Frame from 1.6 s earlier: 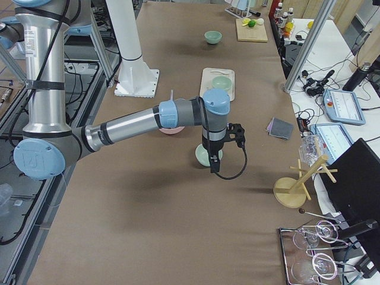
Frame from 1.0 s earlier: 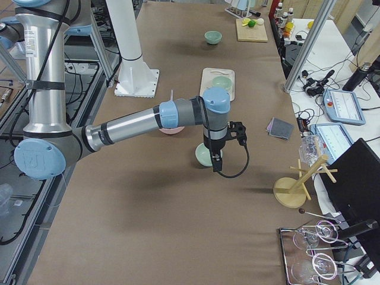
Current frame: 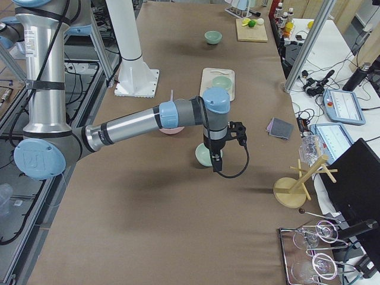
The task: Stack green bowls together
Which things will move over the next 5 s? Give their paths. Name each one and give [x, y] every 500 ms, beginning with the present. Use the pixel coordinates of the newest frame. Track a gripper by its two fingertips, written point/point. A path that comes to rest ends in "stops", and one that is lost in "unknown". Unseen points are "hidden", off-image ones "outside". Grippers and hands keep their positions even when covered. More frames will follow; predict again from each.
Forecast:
robot's left gripper: outside outside outside outside outside outside outside/[215, 2] [218, 5]/[216, 10] [218, 9]/[217, 13] stops
robot's right gripper: [212, 152]/[216, 170] [212, 151]/[216, 170] [212, 152]/[216, 170] [213, 151]/[218, 170] [214, 150]/[219, 169] [213, 146]/[219, 164] [216, 143]/[222, 160] [222, 142]/[226, 158] [222, 149]/[225, 165] [214, 156]/[218, 170] [211, 161]/[214, 171]

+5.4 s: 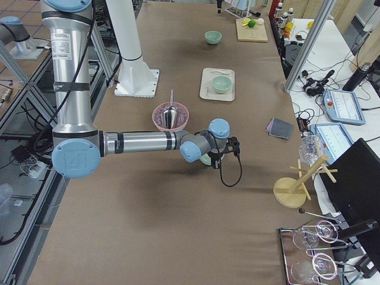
green bowl: [208, 154] [217, 129] [225, 103] [225, 87] [223, 78] [221, 78] [222, 80] [222, 82] hidden hidden hidden
robot's left gripper: [220, 8]/[218, 13] [219, 8]/[218, 13] [218, 11]/[217, 16] [214, 20]/[213, 24] [214, 25]/[213, 29] [214, 26]/[213, 30] [215, 26]/[214, 30] [215, 27]/[214, 31] [213, 29]/[213, 32] [213, 31]/[212, 34] [214, 34]/[214, 34]
robot's right gripper: [213, 164]/[213, 164] [216, 152]/[216, 153] [225, 114]/[225, 115] [224, 89]/[224, 90] [222, 81]/[222, 82] [221, 82]/[221, 82] [219, 83]/[219, 84] [225, 78]/[222, 86] [232, 77]/[227, 89] [234, 81]/[229, 94] [237, 85]/[233, 99]

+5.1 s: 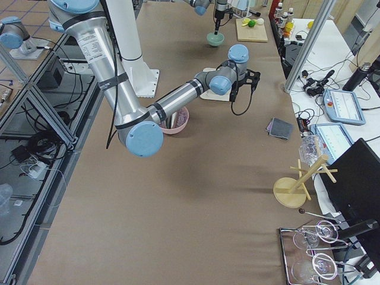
green bowl: [215, 39] [216, 50] [218, 61] [220, 68] [222, 73] [222, 76] [222, 78] stops
robot's left gripper: [216, 34]/[216, 34] [221, 37]/[221, 37] [216, 55]/[216, 55] [217, 64]/[217, 64] [220, 67]/[220, 67] [220, 69]/[220, 69] [222, 66]/[223, 70] [221, 49]/[221, 56] [222, 24]/[219, 31] [222, 4]/[218, 11] outside/[212, 3]
robot's right gripper: [238, 88]/[233, 102] [235, 109]/[232, 124] [229, 130]/[228, 146] [226, 135]/[227, 152] [226, 135]/[226, 152] [226, 136]/[226, 152] [227, 136]/[227, 152] [227, 139]/[228, 156] [228, 154]/[232, 172] [229, 162]/[233, 181] [223, 161]/[227, 180]

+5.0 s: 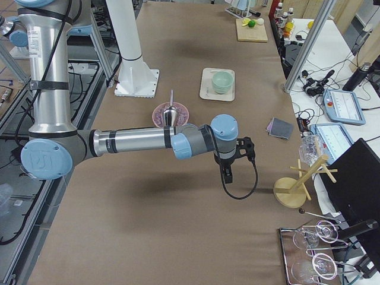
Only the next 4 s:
robot's left gripper: outside/[212, 3] outside/[212, 1] outside outside stops
robot's right gripper: [223, 161]/[227, 180] [220, 162]/[225, 181] [220, 167]/[224, 186] [220, 173]/[223, 193] [221, 172]/[223, 193] [222, 172]/[224, 193] [221, 174]/[224, 195] [220, 176]/[224, 196] [221, 177]/[225, 197]

